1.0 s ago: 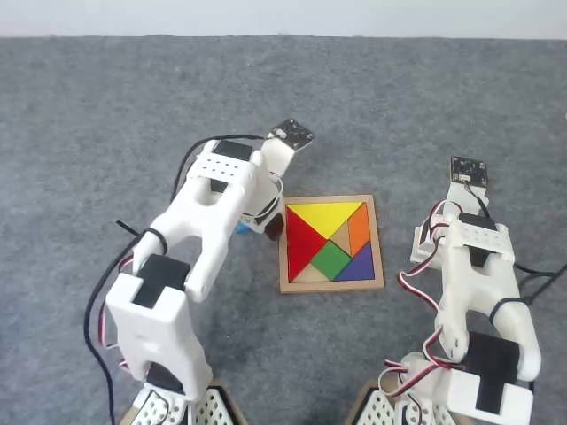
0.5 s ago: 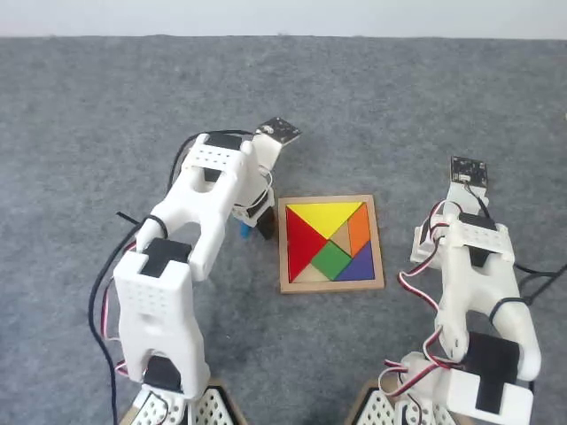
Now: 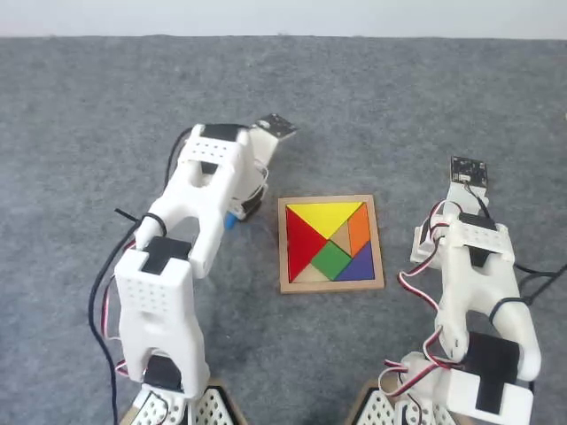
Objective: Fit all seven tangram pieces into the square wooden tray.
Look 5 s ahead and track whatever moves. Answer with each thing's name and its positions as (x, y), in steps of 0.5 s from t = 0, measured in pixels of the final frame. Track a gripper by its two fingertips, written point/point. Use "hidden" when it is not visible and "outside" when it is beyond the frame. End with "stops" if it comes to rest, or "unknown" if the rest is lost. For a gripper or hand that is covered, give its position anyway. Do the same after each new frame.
small blue triangle: (233, 213) hidden hidden hidden hidden (316, 259) (315, 254) (317, 252) (320, 259) (320, 268) (319, 272)
left gripper: (244, 218)/(231, 203) (296, 266)/(285, 249) (321, 285)/(314, 267) (321, 283)/(315, 266) (323, 273)/(316, 257) (325, 259)/(318, 244) (322, 252)/(315, 237) (324, 245)/(315, 232) (328, 249)/(318, 237) (334, 260)/(324, 247) (336, 265)/(327, 252)
right gripper: (433, 249)/(447, 251) (450, 251)/(464, 253) (483, 259)/(496, 265) stops

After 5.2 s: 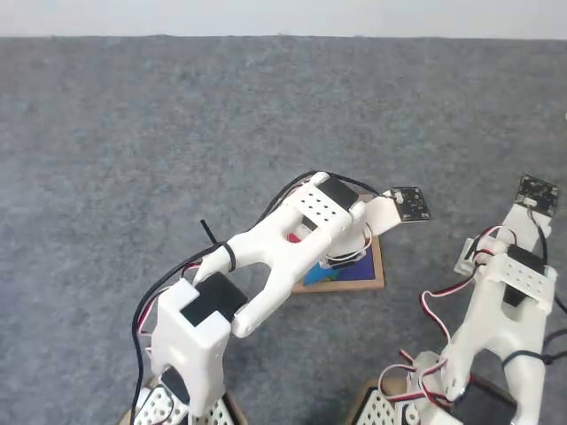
left gripper: (337, 266)/(328, 252) (335, 267)/(327, 253) (334, 269)/(326, 253) (330, 270)/(322, 253) (326, 270)/(318, 253) (318, 259)/(308, 244) (309, 245)/(297, 233) (257, 240)/(244, 233) (218, 243)/(204, 239) (194, 251)/(181, 248) (196, 262)/(183, 259)
right gripper: (478, 259)/(492, 264) (478, 259)/(492, 264) (478, 259)/(492, 264) (478, 259)/(491, 264) (478, 259)/(491, 264) (478, 259)/(491, 264) (478, 259)/(491, 264) (460, 264)/(474, 267) (439, 273)/(453, 274) (418, 283)/(432, 282) (417, 284)/(431, 283)

